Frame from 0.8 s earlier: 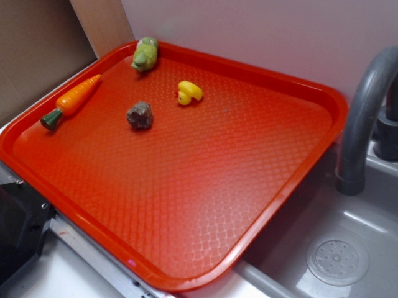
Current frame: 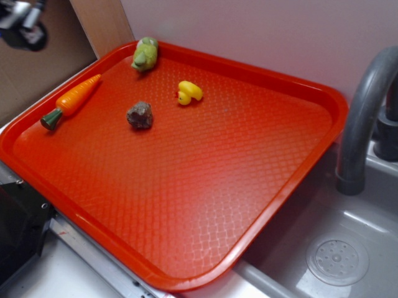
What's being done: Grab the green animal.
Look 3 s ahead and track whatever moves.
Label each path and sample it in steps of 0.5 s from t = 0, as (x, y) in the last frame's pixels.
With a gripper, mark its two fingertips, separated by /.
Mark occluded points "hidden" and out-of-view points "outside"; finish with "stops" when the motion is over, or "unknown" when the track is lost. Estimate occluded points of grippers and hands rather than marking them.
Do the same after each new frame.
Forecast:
green plush animal: (145, 54) (145, 54) (145, 54) (145, 54) (138, 57) (134, 59) (125, 50)
robot's right gripper: outside/(34, 34) (75, 43)/(117, 42) (109, 47)/(147, 51) (114, 33)/(151, 37) (117, 36)/(151, 41) (126, 47)/(158, 53) (120, 44)/(148, 51)

